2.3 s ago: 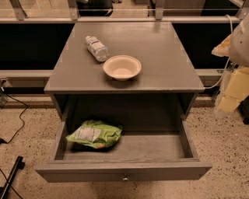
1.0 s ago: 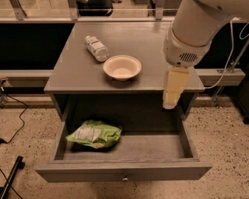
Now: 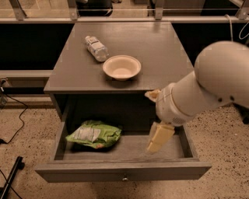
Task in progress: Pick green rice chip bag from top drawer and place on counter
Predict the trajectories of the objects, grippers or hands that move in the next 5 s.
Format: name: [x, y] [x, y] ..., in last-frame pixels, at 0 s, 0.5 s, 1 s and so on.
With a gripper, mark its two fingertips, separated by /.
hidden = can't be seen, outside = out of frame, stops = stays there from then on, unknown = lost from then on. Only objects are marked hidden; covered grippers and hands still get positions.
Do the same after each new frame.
green rice chip bag: [96, 134] [96, 134] [96, 134] [96, 134] [96, 134] [96, 134] [96, 134] [96, 134] [96, 134] [94, 134] [89, 134]
robot gripper: [149, 152]/[145, 94] [147, 149]/[145, 91] [140, 152]/[140, 97] [131, 157]/[134, 107] [124, 156]/[128, 109] [116, 152]/[122, 108] [106, 152]/[116, 109] [100, 152]/[110, 112] [98, 156]/[107, 117] [97, 152]/[107, 122] [95, 146]/[103, 125]

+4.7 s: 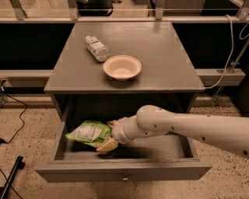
green rice chip bag: [94, 134] [90, 131] [93, 121] [98, 124] [102, 123] [115, 118] [144, 107] [144, 105] [146, 88] [151, 68] [160, 52]
robot gripper: [97, 150]/[107, 123] [96, 143]/[104, 122] [100, 135]/[107, 113] [106, 138]/[112, 115] [110, 137]/[116, 113] [124, 132]/[130, 109] [152, 122]/[160, 98] [152, 120]/[160, 96] [155, 102]/[163, 77] [160, 81]/[169, 57] [165, 67]/[177, 45]

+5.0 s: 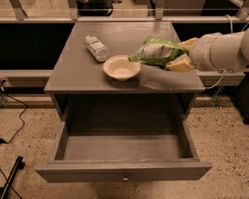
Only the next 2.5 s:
green rice chip bag: [160, 52] [167, 54] [172, 58] [176, 61] [180, 65] [183, 67]
robot gripper: [165, 67]/[177, 45] [172, 66]/[184, 47] [174, 69]/[187, 52] [172, 71]/[190, 49] [170, 73]/[194, 45] [168, 75]/[196, 43]

